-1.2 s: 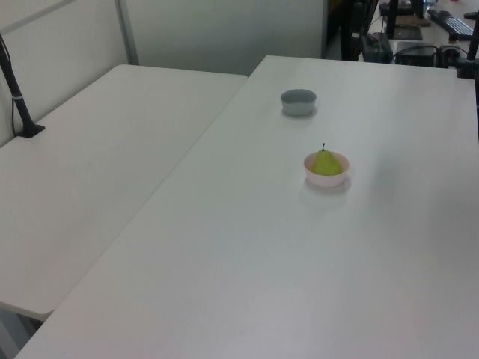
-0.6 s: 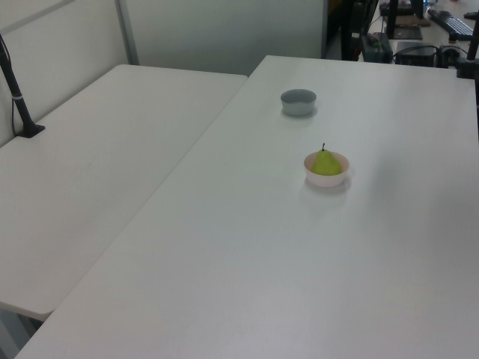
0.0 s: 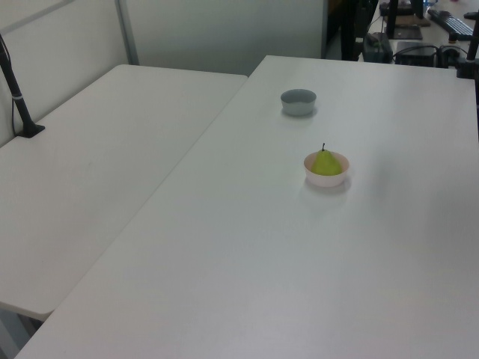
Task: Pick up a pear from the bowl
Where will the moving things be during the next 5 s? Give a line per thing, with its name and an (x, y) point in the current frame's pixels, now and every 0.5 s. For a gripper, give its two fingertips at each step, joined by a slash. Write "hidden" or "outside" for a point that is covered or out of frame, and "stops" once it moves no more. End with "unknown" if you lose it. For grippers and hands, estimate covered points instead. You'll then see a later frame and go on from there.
green pear: (326, 166) (326, 166) (326, 166) (326, 166) (326, 166) (325, 158) (326, 138) (330, 85) (344, 62) (349, 62) (346, 79)
gripper: (359, 41)/(357, 53) (355, 79)/(359, 92) (342, 116)/(345, 132) (330, 148)/(330, 165) (328, 159)/(329, 172) (327, 159)/(327, 170) (329, 133)/(328, 143) (335, 78)/(332, 86) (350, 48)/(349, 55) (349, 54)/(349, 62) (353, 76)/(353, 83)

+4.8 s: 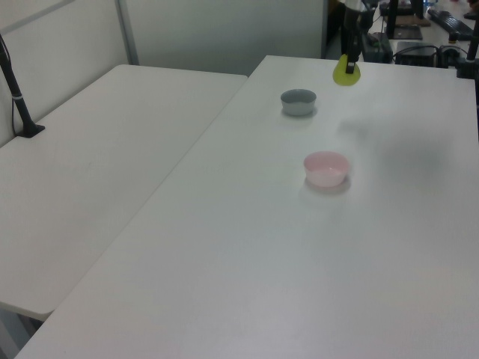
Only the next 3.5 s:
green pear: (347, 71) (345, 89) (344, 100) stops
gripper: (349, 66)/(349, 74) (349, 84)/(348, 91) (347, 96)/(346, 103) (348, 96)/(346, 108) (348, 74)/(345, 87) (367, 43)/(368, 52) (376, 25)/(369, 34) (357, 42)/(351, 52)

